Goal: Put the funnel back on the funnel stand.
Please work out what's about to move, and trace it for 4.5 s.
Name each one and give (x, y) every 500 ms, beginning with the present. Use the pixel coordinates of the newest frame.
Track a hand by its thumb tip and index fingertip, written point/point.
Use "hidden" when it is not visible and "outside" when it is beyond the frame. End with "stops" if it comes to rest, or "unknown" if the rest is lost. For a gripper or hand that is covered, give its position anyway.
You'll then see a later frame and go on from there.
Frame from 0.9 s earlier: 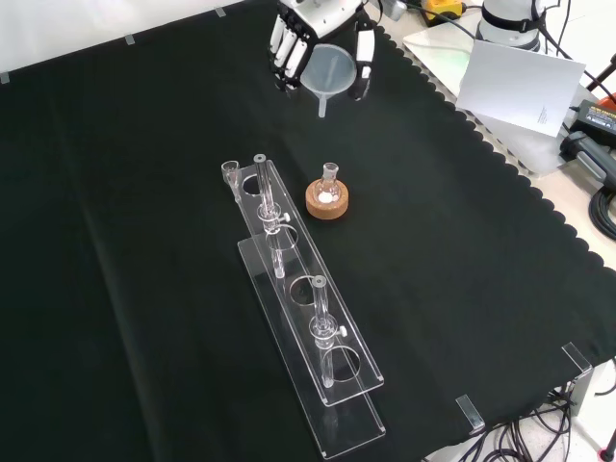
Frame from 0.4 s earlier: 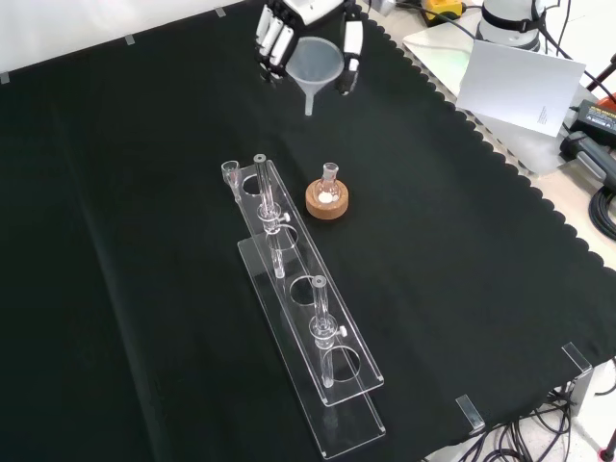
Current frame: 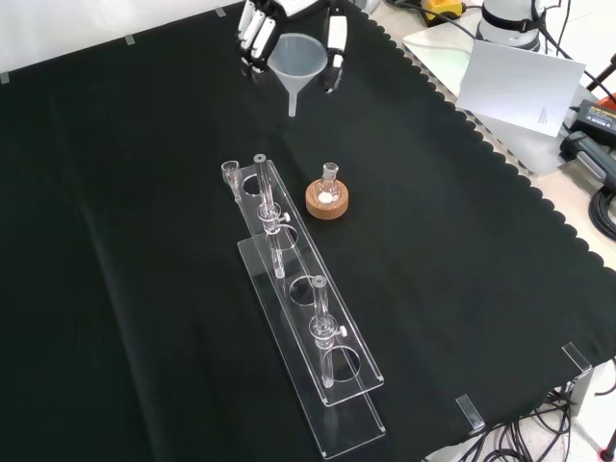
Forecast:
translucent plastic funnel: (296, 64) (278, 86) (272, 102) (264, 116) (256, 131) (248, 145) (246, 157) (246, 167) (250, 172) (254, 173)
five-fingered robot hand: (328, 90)/(258, 78) (312, 111)/(239, 101) (305, 126)/(237, 120) (297, 140)/(230, 135) (290, 153)/(223, 149) (282, 167)/(216, 164) (277, 174)/(213, 175) (275, 177)/(205, 179) (287, 161)/(205, 160) (298, 146)/(208, 141)

